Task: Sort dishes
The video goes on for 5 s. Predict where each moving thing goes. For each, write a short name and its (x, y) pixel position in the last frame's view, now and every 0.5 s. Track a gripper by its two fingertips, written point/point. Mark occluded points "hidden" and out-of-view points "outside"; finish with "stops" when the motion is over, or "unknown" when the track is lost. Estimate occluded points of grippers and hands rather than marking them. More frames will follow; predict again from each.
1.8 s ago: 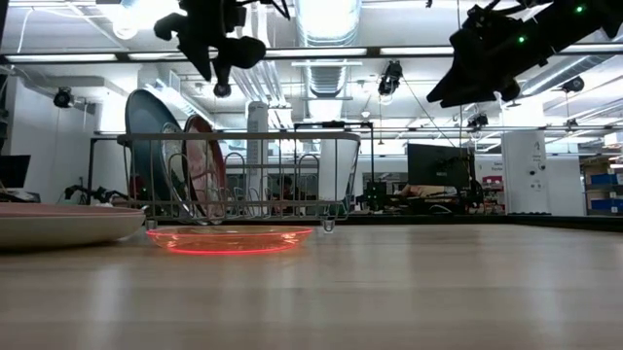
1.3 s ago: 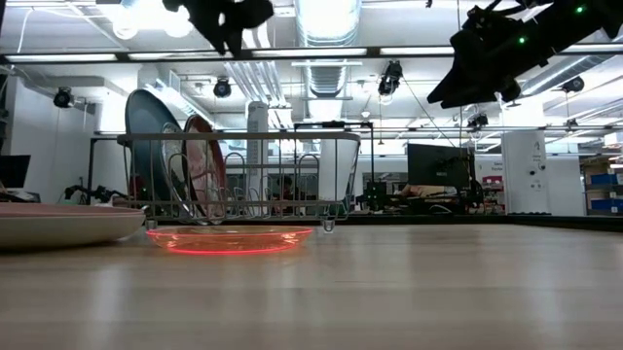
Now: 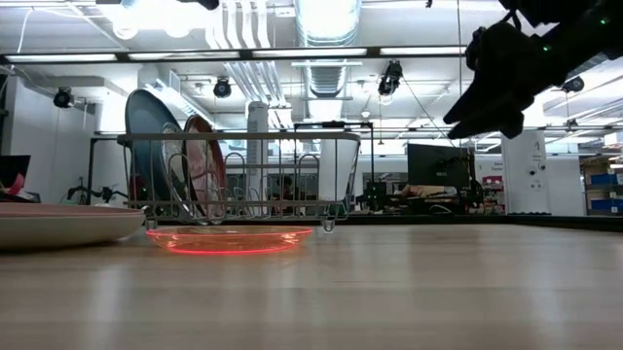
pink plate: (21, 221) (21, 221) (21, 221) (24, 221) (27, 221) (27, 221) (27, 221) (27, 221) (7, 221) (70, 191) (71, 206)
off-white plate: (21, 230) (21, 230) (21, 230) (24, 230) (27, 230) (27, 230) (27, 230) (27, 230) (7, 230) (70, 199) (71, 216)
translucent orange plate: (229, 239) (229, 239) (229, 239) (229, 239) (229, 239) (229, 239) (229, 239) (229, 239) (229, 239) (229, 239) (241, 226)
robot's left gripper: (213, 12)/(215, 9) (157, 92)/(158, 95) (96, 173)/(99, 183) (29, 207)/(34, 216) (35, 206)/(38, 211) (6, 193)/(4, 201) outside outside outside (115, 149)/(115, 149) (94, 145)/(94, 145)
robot's right gripper: (443, 121)/(447, 135) (444, 109)/(443, 128) (442, 106)/(441, 124) (443, 107)/(442, 125) (443, 107)/(442, 126) (442, 107)/(441, 126) (442, 107)/(441, 126) (442, 107)/(441, 126) (442, 107)/(441, 126) stops

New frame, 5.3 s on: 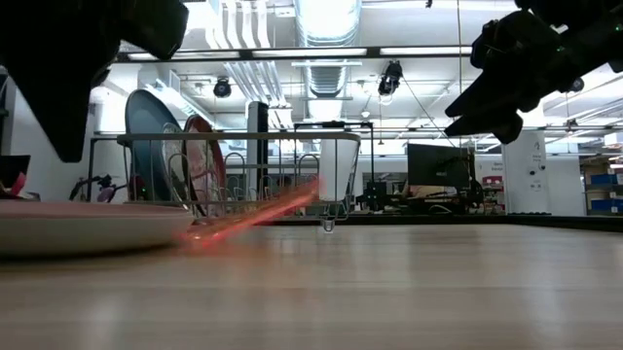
pink plate: (58, 223) (59, 223) (60, 223) (54, 223) (43, 223) (43, 223) (43, 223) (52, 204) (61, 185) (128, 137) (209, 82)
off-white plate: (58, 234) (59, 234) (60, 234) (54, 234) (43, 235) (43, 235) (43, 235) (44, 236) stops
translucent orange plate: (250, 216) (275, 234) stops
robot's left gripper: (65, 163)/(65, 162) (36, 201)/(35, 200) (14, 223)/(11, 225) (15, 223)/(15, 224) (47, 177)/(47, 177) (9, 202)/(8, 201) (1, 228)/(0, 230) (9, 224)/(8, 224) (58, 164)/(58, 164) (103, 65)/(103, 65) outside
robot's right gripper: (446, 115)/(445, 132) (447, 118)/(446, 134) (447, 117)/(446, 134) (447, 117)/(446, 134) (447, 117)/(446, 134) (447, 118)/(446, 134) (447, 118)/(446, 134) (447, 118)/(446, 134) (447, 118)/(446, 134) (436, 78)/(432, 99) (419, 16)/(415, 47)

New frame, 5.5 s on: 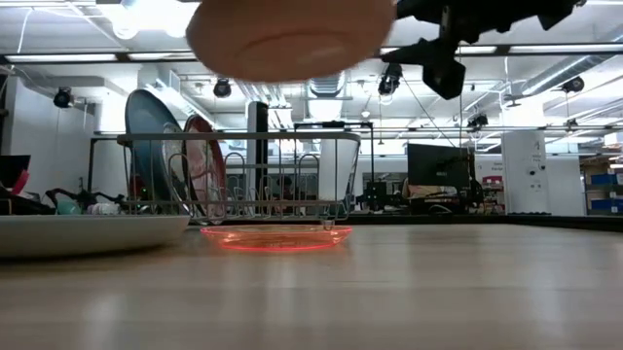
pink plate: (290, 27) (295, 167) (336, 251) (341, 257) (404, 223) (483, 113) (521, 24) hidden (317, 31) (278, 80) (245, 123)
robot's left gripper: outside outside (209, 68)/(209, 69) (219, 192)/(219, 192) (253, 180)/(253, 180) (259, 5)/(259, 5) outside outside outside outside outside
robot's right gripper: (384, 26)/(384, 60) (380, 51)/(381, 95) (456, 161)/(454, 190) (454, 206)/(448, 242) (412, 244)/(408, 257) (408, 246)/(408, 246) outside outside outside (281, 32)/(281, 32) (252, 71)/(252, 71)

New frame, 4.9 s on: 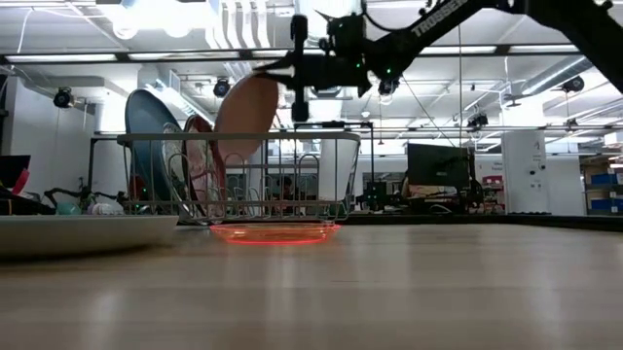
pink plate: (246, 119) (237, 140) (237, 151) (235, 157) (235, 159) (235, 161) (232, 161) (231, 164) (230, 170) (222, 173) (220, 173)
robot's right gripper: (257, 62)/(257, 62) (242, 89)/(242, 89) (242, 99)/(242, 99) (242, 105)/(242, 103) (243, 112)/(242, 105) (244, 114)/(243, 106) (242, 119)/(242, 109) (243, 119)/(246, 105) (251, 127)/(256, 112) (250, 122)/(254, 106) (285, 92)/(291, 83)

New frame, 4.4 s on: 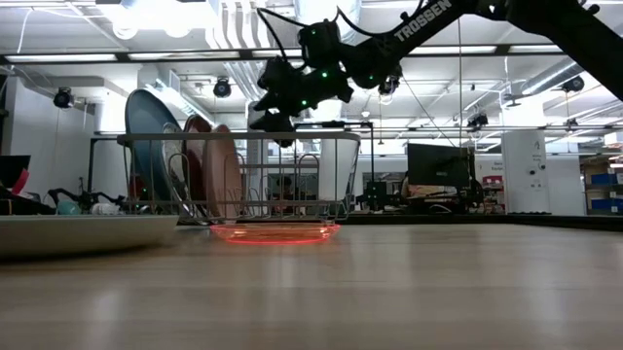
off-white plate: (39, 235) (39, 235) (39, 235) (39, 235) (39, 235) (39, 235) (39, 235) (65, 228) (90, 221) (143, 133) (202, 24)
translucent orange plate: (275, 233) (275, 233) (275, 233) (275, 233) (275, 233) (275, 233) (275, 233) (282, 233) (288, 232) stops
robot's left gripper: outside outside outside (145, 5)/(145, 5) (158, 68)/(158, 68) outside outside outside outside outside outside
robot's right gripper: (251, 124)/(255, 108) (275, 99)/(281, 87) (313, 68)/(314, 72) (332, 83)/(331, 85) (309, 75)/(308, 75) (182, 112)/(180, 113) (118, 183)/(123, 177) (113, 246)/(116, 232) (119, 237)/(119, 236) (144, 116)/(144, 116) outside

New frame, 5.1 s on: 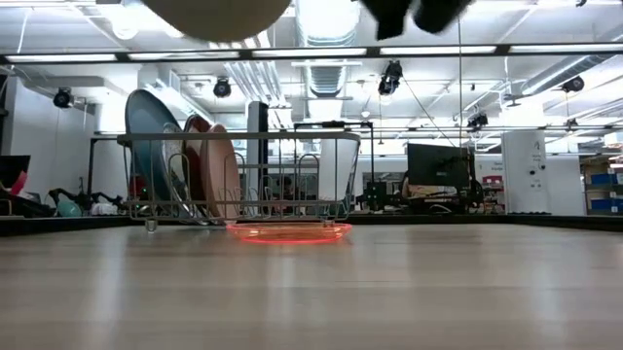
off-white plate: (214, 2) (259, 0) (289, 63) (264, 79) (242, 117) (238, 138) (235, 157) (233, 172) stops
robot's right gripper: outside outside outside (269, 16)/(269, 16) (238, 69)/(238, 69) (240, 86)/(240, 86) (233, 109)/(234, 110) (229, 108)/(236, 118) (224, 101)/(236, 113) (240, 49)/(253, 56) (316, 31)/(311, 39)

